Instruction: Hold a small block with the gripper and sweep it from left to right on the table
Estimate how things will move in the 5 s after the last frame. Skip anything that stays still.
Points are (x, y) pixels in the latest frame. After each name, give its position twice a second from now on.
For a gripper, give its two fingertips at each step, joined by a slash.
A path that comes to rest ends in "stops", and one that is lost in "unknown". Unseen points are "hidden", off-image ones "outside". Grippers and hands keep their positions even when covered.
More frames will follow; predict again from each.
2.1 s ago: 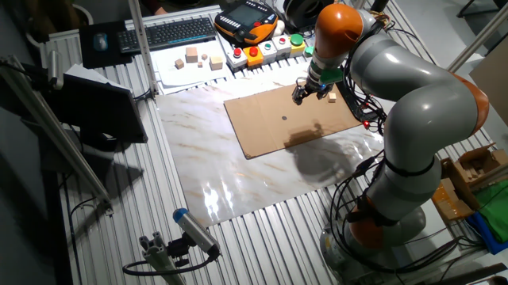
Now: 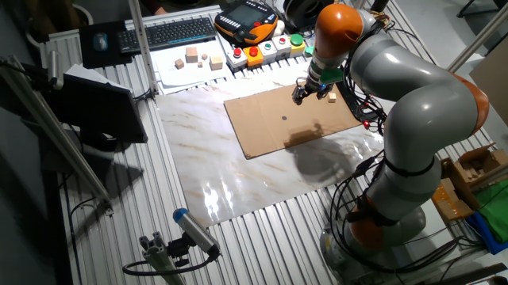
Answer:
gripper: (297, 102)/(317, 97) (297, 102)/(317, 97) (297, 102)/(317, 97) (300, 103)/(314, 99) (306, 102)/(311, 100) (313, 99)/(313, 99) (314, 99)/(314, 99) (314, 99)/(314, 99) (318, 98)/(318, 98) (322, 97)/(322, 97) (329, 98)/(329, 98)

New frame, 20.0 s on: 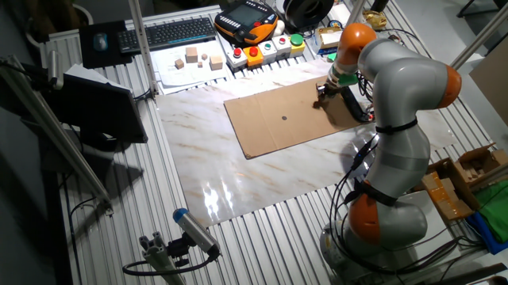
small wooden block: (325, 99) (322, 100) (320, 100) (319, 100) (316, 101) (315, 101) (314, 101) (313, 101) (311, 101) stops
gripper: (319, 98)/(325, 97) (317, 99)/(323, 97) (316, 99)/(322, 98) (314, 99)/(320, 98) (312, 99)/(318, 98) (311, 99)/(317, 98) (310, 99)/(316, 98) (308, 99)/(314, 98) (306, 100)/(313, 99) stops

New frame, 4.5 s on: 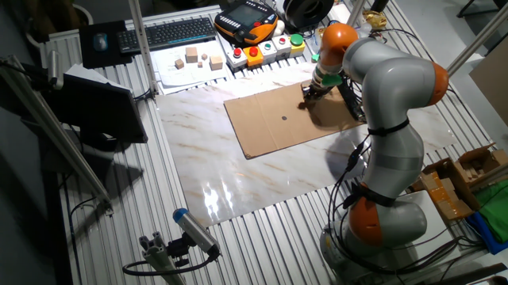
small wooden block: (310, 101) (308, 101) (307, 101) (305, 102) (302, 102) (301, 102) (299, 102) (297, 103) (296, 103) stops
gripper: (305, 100)/(311, 99) (304, 100)/(310, 99) (303, 100)/(309, 99) (302, 100)/(308, 99) (300, 100)/(306, 100) (298, 101)/(304, 100) (297, 101)/(303, 100) (295, 101)/(302, 100) (294, 101)/(300, 101) stops

